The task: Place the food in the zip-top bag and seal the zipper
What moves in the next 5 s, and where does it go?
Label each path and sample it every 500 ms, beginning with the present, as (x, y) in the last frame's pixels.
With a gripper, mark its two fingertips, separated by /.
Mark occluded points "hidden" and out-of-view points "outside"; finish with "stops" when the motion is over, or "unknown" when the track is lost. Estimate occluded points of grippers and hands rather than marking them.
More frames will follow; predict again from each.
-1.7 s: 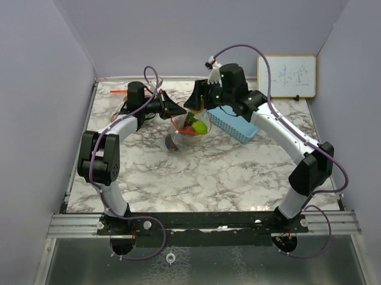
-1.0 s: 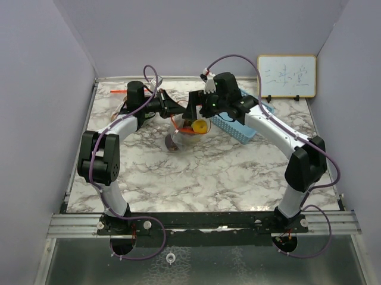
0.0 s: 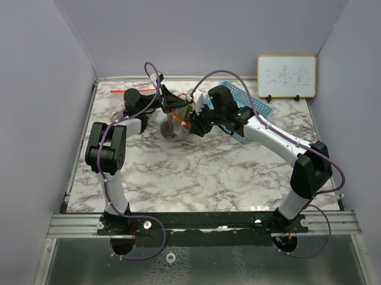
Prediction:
clear zip-top bag with orange zipper: (182, 121) (184, 123) (188, 126) (188, 126) (184, 122) (182, 121) (182, 122) (182, 123) stops
yellow-orange fruit: (196, 123) (197, 125) (199, 130) (198, 132) (194, 129) (191, 128) (190, 128) (190, 128) (187, 125) stops
dark purple fruit: (168, 129) (173, 133) (178, 142) (177, 145) (171, 139) (167, 137) (166, 137) (166, 138) (167, 140) stops
brown grape cluster: (180, 122) (184, 126) (187, 133) (186, 136) (181, 134) (179, 134) (179, 134) (179, 135) stops
robot's left gripper: (188, 102)/(188, 102) (187, 102)/(187, 102) (182, 100)/(179, 92) (169, 80)/(174, 76) (152, 116)/(167, 120) (171, 108)/(183, 120) (170, 106)/(181, 115) (178, 104)/(178, 104) (173, 110)/(173, 110) (169, 116)/(169, 116) (169, 118)/(169, 118)
robot's right gripper: (189, 131)/(193, 124) (191, 126)/(193, 123) (197, 123)/(198, 122) (194, 117)/(194, 116) (188, 113)/(189, 112) (184, 113)/(185, 113) (183, 116)/(183, 115) (183, 116)/(184, 116) (183, 104)/(186, 101) (169, 115)/(171, 107) (165, 121)/(165, 113)

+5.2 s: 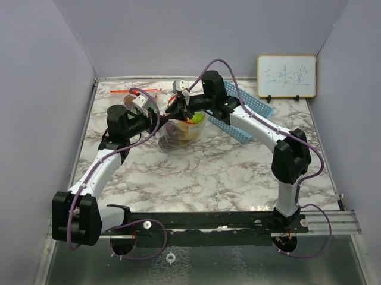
clear zip-top bag with orange zipper: (183, 126) (183, 126) (183, 126) (183, 126) (183, 126) (184, 126) (185, 126) (180, 125) (174, 123) stops
yellow-orange fruit: (186, 123) (186, 123) (186, 123) (186, 123) (186, 124) (186, 126) (187, 126) (183, 122) (175, 121) (170, 122) (165, 123)
green apple: (197, 118) (197, 118) (198, 119) (198, 119) (198, 119) (199, 122) (200, 124) (195, 123) (189, 124) stops
dark purple fruit: (167, 142) (167, 142) (167, 142) (167, 142) (166, 142) (166, 140) (166, 135) (165, 131) (161, 131) stops
brown grape cluster: (180, 138) (180, 138) (180, 138) (180, 138) (180, 138) (180, 138) (181, 135) (180, 132) (175, 131) stops
robot's left gripper: (169, 118)/(169, 118) (168, 119)/(168, 119) (169, 119)/(169, 119) (169, 119)/(169, 119) (168, 118)/(168, 118) (169, 120)/(169, 120) (170, 117)/(170, 117) (154, 109)/(154, 109) (146, 108)/(146, 108) (150, 107)/(150, 107) (150, 107)/(150, 107)
robot's right gripper: (165, 118)/(165, 114) (167, 115)/(167, 109) (167, 113)/(166, 105) (167, 119)/(166, 113) (166, 118)/(166, 116) (171, 118)/(171, 117) (181, 115)/(181, 114) (205, 114)/(205, 113) (214, 109)/(223, 100) (186, 107)/(189, 97) (182, 112)/(184, 105)

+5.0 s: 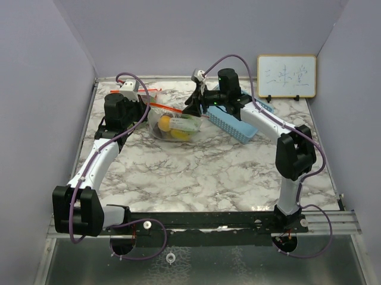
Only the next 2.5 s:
clear zip-top bag with orange zipper: (174, 123) (174, 123) (175, 124) (176, 124) (177, 132) (177, 150)
yellow-orange fruit: (165, 123) (165, 123) (165, 124) (165, 126) (166, 135) (166, 156)
green apple: (189, 125) (189, 125) (189, 125) (190, 125) (192, 134) (194, 153)
dark purple fruit: (160, 131) (160, 131) (160, 131) (160, 131) (161, 134) (159, 141)
brown grape cluster: (176, 131) (176, 131) (176, 131) (176, 131) (179, 133) (183, 136)
robot's left gripper: (150, 107)/(150, 107) (150, 107)/(150, 107) (150, 107)/(150, 107) (148, 110)/(148, 110) (139, 108)/(157, 109) (132, 96)/(151, 91)
robot's right gripper: (182, 112)/(184, 105) (181, 112)/(182, 109) (182, 113)/(182, 112) (201, 112)/(201, 111) (207, 112)/(220, 101) (210, 98)/(228, 90)

